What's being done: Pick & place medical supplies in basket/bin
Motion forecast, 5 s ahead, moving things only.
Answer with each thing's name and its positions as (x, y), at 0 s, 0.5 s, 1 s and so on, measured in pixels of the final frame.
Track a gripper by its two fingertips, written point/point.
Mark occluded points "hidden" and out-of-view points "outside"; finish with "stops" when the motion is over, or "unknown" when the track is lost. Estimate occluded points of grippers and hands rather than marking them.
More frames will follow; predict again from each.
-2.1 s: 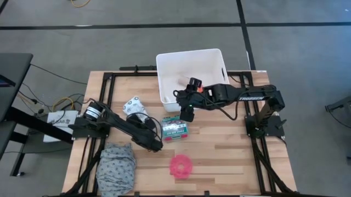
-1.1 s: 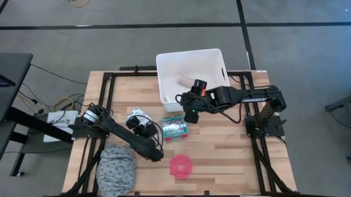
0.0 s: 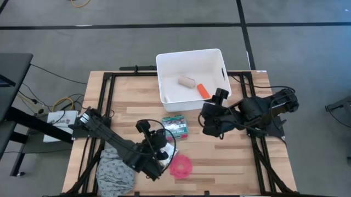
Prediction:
round pink pill organizer: (180, 166) (180, 166) (180, 166) (180, 166) (180, 166) (180, 166) (180, 166) (185, 169) (187, 170) stops
robot's left gripper: (162, 129)/(162, 129) (160, 136)/(160, 136) (156, 148)/(156, 149) (148, 144)/(148, 150) (138, 132)/(140, 138) (140, 134)/(142, 138) (142, 136)/(144, 140) (148, 144)/(149, 148) (154, 149)/(155, 153) stops
robot's right gripper: (201, 113)/(204, 102) (203, 119)/(205, 108) (202, 119)/(205, 108) (202, 121)/(205, 110) (207, 121)/(210, 111) (208, 125)/(211, 116) (196, 136)/(200, 129) (182, 148)/(186, 142) (178, 155)/(183, 150) (184, 158)/(189, 154) (181, 158)/(186, 154)

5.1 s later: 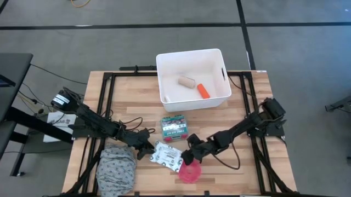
white patterned packet: (167, 156) (165, 160) (165, 160) (165, 160) (165, 160) (165, 160) (164, 160) (164, 161) (166, 164) (162, 164) (159, 164)
robot's right gripper: (181, 157)/(186, 153) (174, 160)/(178, 157) (174, 159)/(178, 154) (174, 159)/(178, 155) (174, 160)/(178, 155) (173, 157)/(177, 153) (168, 159)/(171, 155) (169, 160)/(171, 156) (172, 167)/(173, 164) (175, 171)/(176, 167) (175, 173)/(176, 169)

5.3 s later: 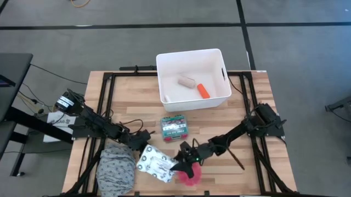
white patterned packet: (157, 164) (162, 106) (192, 70) (191, 74) (189, 77) (183, 83) (178, 90) (176, 93) stops
robot's right gripper: (169, 169)/(169, 164) (170, 117)/(172, 110) (194, 82)/(199, 79) (192, 87)/(198, 84) (187, 79)/(194, 75) (187, 85)/(193, 80) (185, 135)/(184, 125) (187, 156)/(185, 146) (179, 148)/(178, 139) (176, 146)/(174, 137) (177, 146)/(175, 137)

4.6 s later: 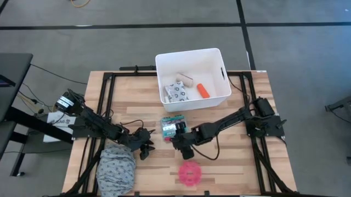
teal first aid kit: (174, 127) (174, 127) (174, 126) (174, 134) (176, 115) (180, 89) (189, 76) (196, 84) (195, 88) stops
robot's right gripper: (177, 146)/(174, 138) (178, 145)/(176, 138) (178, 141)/(176, 135) (175, 144)/(175, 144) (166, 158)/(166, 158) (178, 101)/(178, 101) (178, 80)/(178, 80) (186, 85)/(187, 84) (181, 85)/(184, 81) (179, 97)/(182, 92) (189, 159)/(189, 150)

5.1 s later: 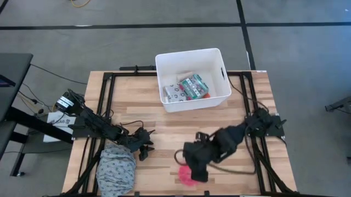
round pink pill organizer: (190, 173) (190, 173) (189, 173) (186, 170) (182, 166) (179, 163) (187, 94) (187, 68) (178, 76) (173, 79) (171, 79)
robot's left gripper: (154, 144)/(154, 149) (153, 144)/(154, 149) (153, 145)/(154, 149) (152, 146)/(153, 151) (152, 146)/(153, 151) (153, 145)/(154, 149) (153, 143)/(154, 147) (153, 142)/(154, 147) (153, 141)/(154, 146) (153, 140)/(154, 145) (157, 132)/(159, 137)
robot's right gripper: (192, 165)/(193, 155) (192, 174)/(193, 164) (189, 173)/(189, 163) (192, 172)/(192, 162) (192, 170)/(192, 162) (180, 158)/(181, 150) (193, 78)/(199, 70) (191, 66)/(197, 62) (177, 78)/(183, 73) (179, 82)/(184, 77) (184, 66)/(190, 60)

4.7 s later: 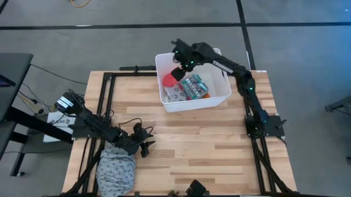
robot's left gripper: (154, 137)/(155, 142) (155, 121)/(156, 127) (117, 87)/(120, 94) (124, 107)/(125, 113) (124, 113)/(123, 120) (130, 119)/(130, 125) (134, 122)/(133, 128) stops
robot's right gripper: (179, 76)/(184, 71) (194, 72)/(198, 66) (212, 101)/(213, 94) (218, 129)/(217, 122) (220, 136)/(218, 130) (220, 133)/(218, 127) (217, 130)/(216, 125) stops

